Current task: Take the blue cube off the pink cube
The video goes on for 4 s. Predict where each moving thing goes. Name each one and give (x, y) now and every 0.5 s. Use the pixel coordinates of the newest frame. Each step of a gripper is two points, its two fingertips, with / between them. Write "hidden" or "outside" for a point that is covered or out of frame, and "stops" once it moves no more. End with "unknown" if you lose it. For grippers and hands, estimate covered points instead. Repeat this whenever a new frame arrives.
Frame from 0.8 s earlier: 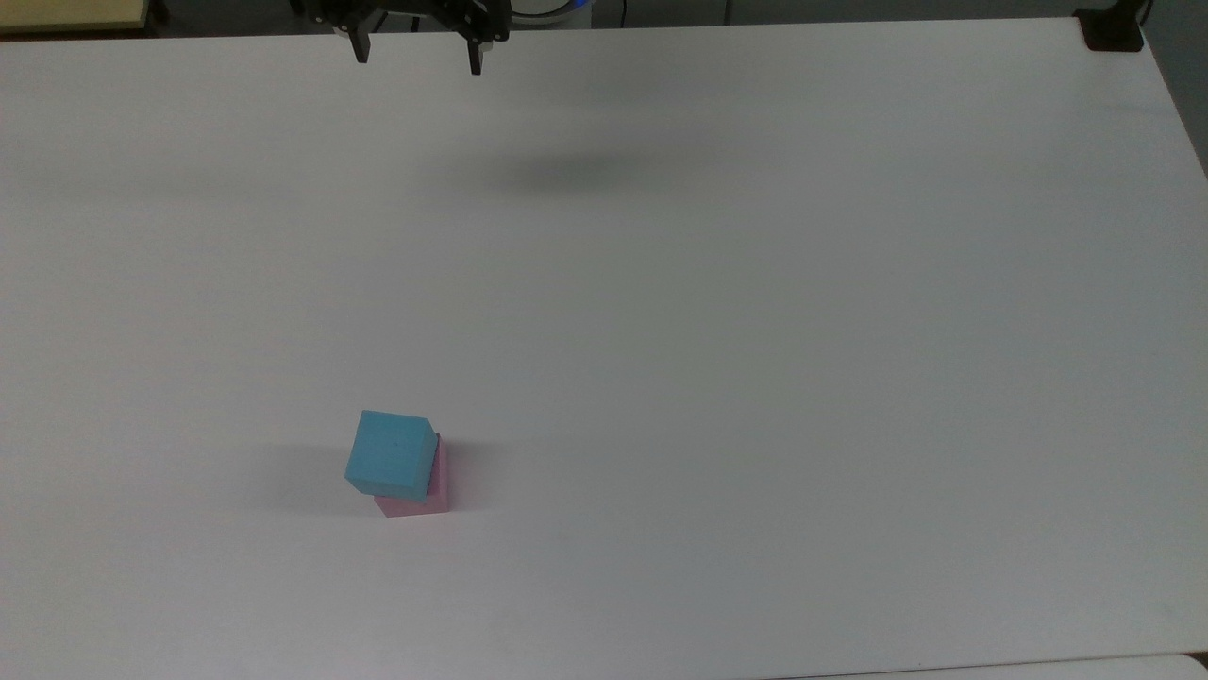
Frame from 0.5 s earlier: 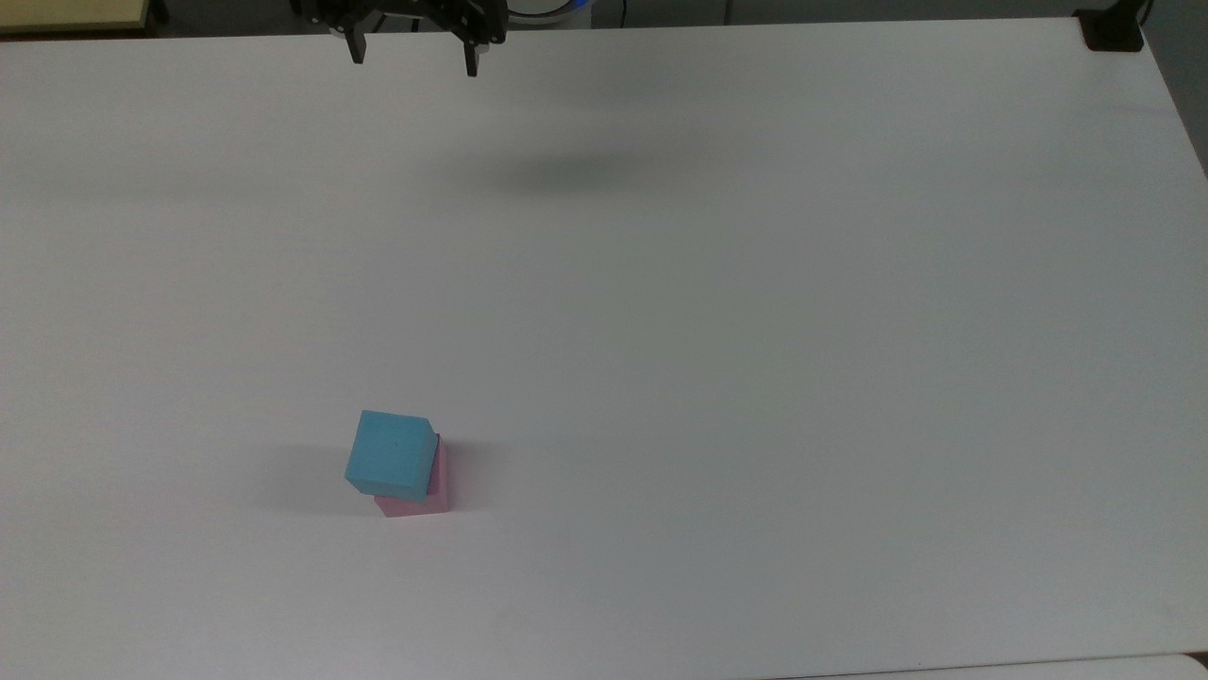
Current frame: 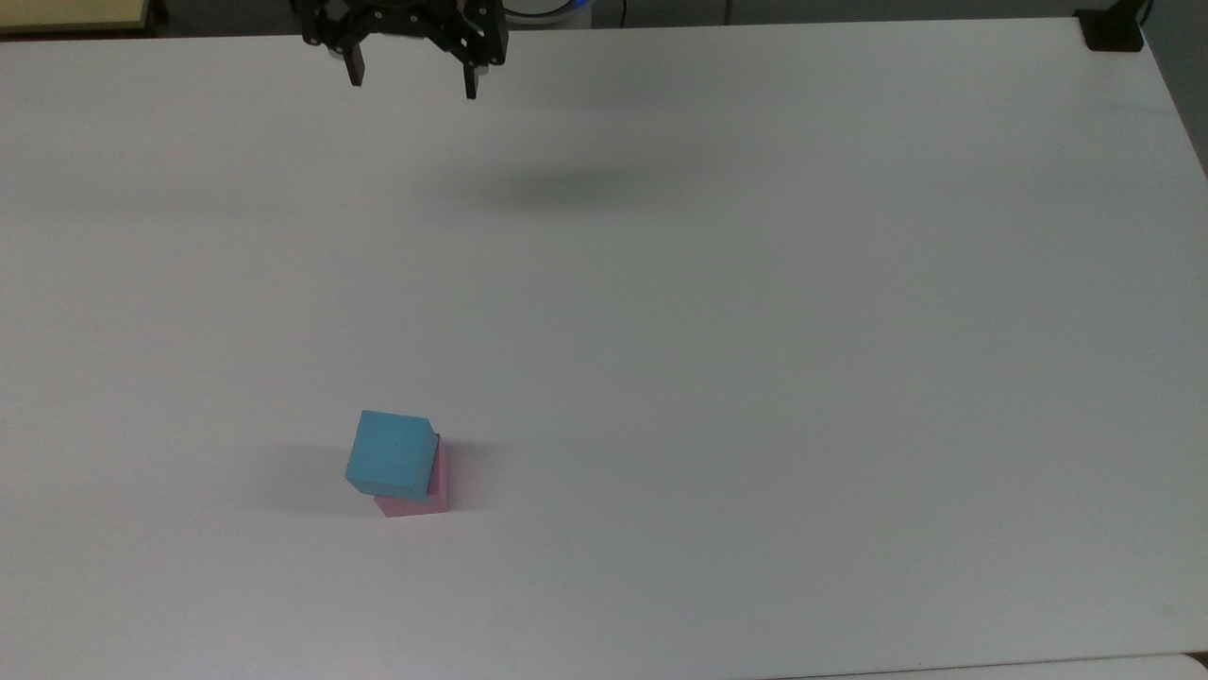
blue cube: (393, 455) (393, 455) (393, 455) (391, 454) (293, 402) (195, 341) (170, 296) (169, 277) (170, 276)
black two-finger gripper: (357, 85)/(470, 98) (361, 247)/(473, 262) (343, 383)/(454, 400) (333, 445)/(436, 462) (246, 400)/(334, 416) (158, 343)/(232, 357) (123, 297)/(201, 306) (107, 276)/(201, 285) (195, 159)/(298, 178)

